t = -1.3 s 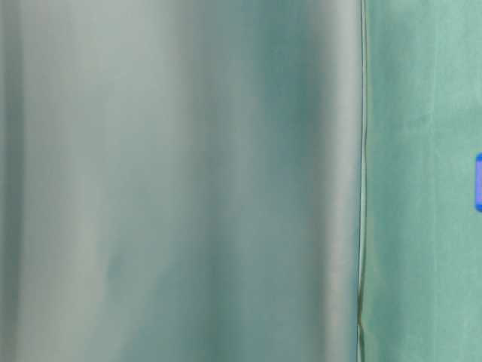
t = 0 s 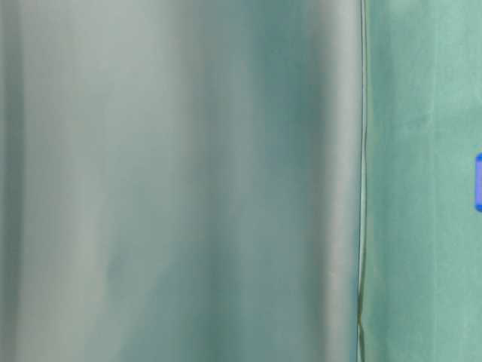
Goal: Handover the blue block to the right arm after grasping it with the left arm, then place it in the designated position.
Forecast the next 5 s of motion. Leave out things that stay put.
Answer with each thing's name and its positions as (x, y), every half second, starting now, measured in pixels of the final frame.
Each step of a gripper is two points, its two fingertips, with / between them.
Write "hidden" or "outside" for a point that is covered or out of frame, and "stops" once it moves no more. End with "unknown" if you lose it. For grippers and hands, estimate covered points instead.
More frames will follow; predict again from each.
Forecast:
left gripper: outside outside outside (83, 212)/(110, 206) (144, 208)/(159, 203) (204, 226)/(208, 214) (199, 231)/(203, 215) (199, 231)/(203, 215) (199, 231)/(203, 215) (248, 214)/(244, 203) (369, 196)/(339, 189)

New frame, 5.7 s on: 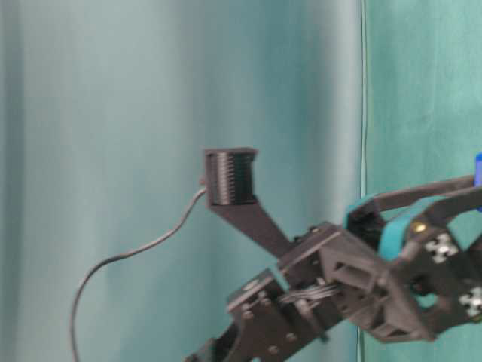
blue block: (480, 183) (480, 183) (480, 183) (437, 182) (381, 180) (325, 179) (214, 166) (131, 173) (117, 175) stops
left gripper: (480, 185)/(480, 179) (480, 188)/(480, 179) (480, 186)/(480, 181) (445, 181)/(443, 178) (399, 175)/(393, 175) (353, 169)/(344, 171) (238, 154)/(232, 158) (150, 160)/(149, 167) (135, 162)/(135, 170) stops

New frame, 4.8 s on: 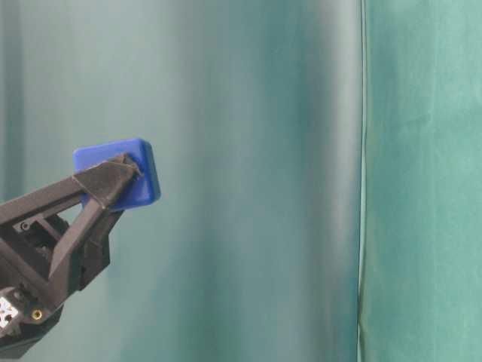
blue block: (117, 175) (117, 175) (112, 180) (95, 194) (51, 224) (42, 230) stops
left gripper: (135, 162)/(135, 170) (135, 162)/(135, 170) (129, 167)/(130, 174) (109, 178)/(114, 185) (51, 207)/(74, 210) (39, 213)/(66, 215) stops
right gripper: outside outside outside outside outside outside outside (113, 18)/(98, 0) (75, 13)/(58, 0) (37, 7)/(17, 0) (21, 5)/(0, 0)

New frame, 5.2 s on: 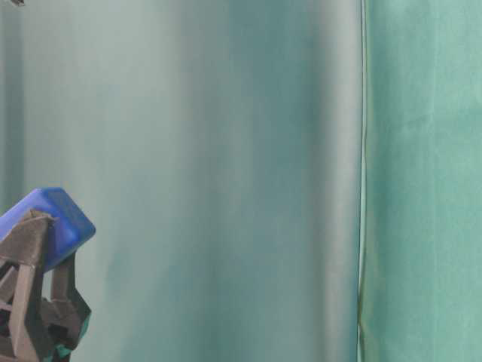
blue block: (44, 230) (44, 230) (44, 230) (44, 230) (44, 231) (44, 232) (47, 231) (50, 230) (51, 229) (50, 209) (34, 110)
left gripper: (43, 214)/(68, 215) (43, 214)/(68, 215) (43, 214)/(68, 215) (44, 215)/(69, 216) (46, 216)/(70, 216) (48, 216)/(71, 217) (52, 216)/(74, 217) (57, 217)/(77, 217) (52, 226)/(82, 213) (31, 249)/(69, 231) (24, 302)/(65, 277)
right gripper: (20, 5)/(0, 0) (20, 5)/(0, 0) (10, 12)/(0, 9) (32, 84)/(0, 83) (62, 172)/(0, 173) (91, 259)/(0, 260) (95, 257)/(4, 257) (99, 256)/(8, 254) (101, 254)/(10, 254) (95, 230)/(9, 245) (75, 128)/(0, 147)

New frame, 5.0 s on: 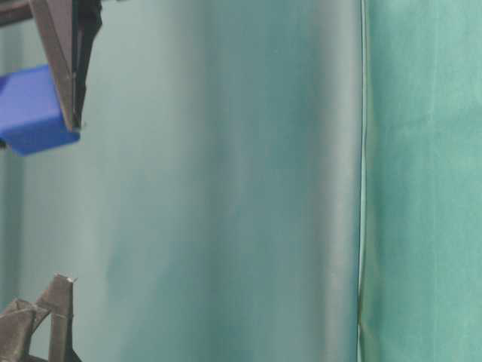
blue block: (34, 110) (40, 100) (47, 93) (53, 87) (59, 82) (59, 82) (59, 82) (67, 80) (124, 57) (187, 52) (236, 67)
right gripper: (75, 129)/(0, 147) (79, 117)/(8, 139) (65, 115)/(23, 134) (50, 113)/(38, 129) (39, 112)/(50, 125) (40, 112)/(50, 125) (40, 112)/(50, 125) (49, 110)/(60, 123) (116, 90)/(119, 101) (188, 86)/(181, 98) (243, 100)/(228, 112)

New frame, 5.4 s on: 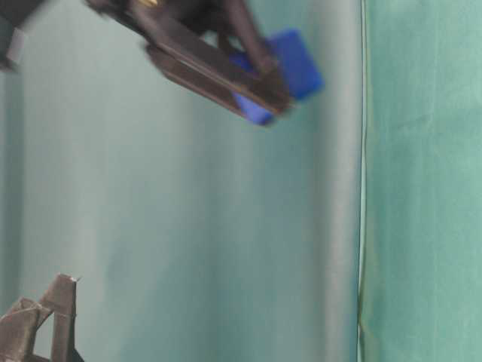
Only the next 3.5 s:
blue block: (274, 78) (349, 125) (424, 173) (480, 210) (480, 209) (480, 184) (480, 178) (480, 178)
right gripper: (286, 110)/(265, 123) (357, 158)/(343, 167) (427, 206)/(421, 212) (480, 243)/(480, 247) (480, 243)/(480, 247) (480, 243)/(480, 242) (443, 224)/(420, 221) (280, 181)/(270, 185)

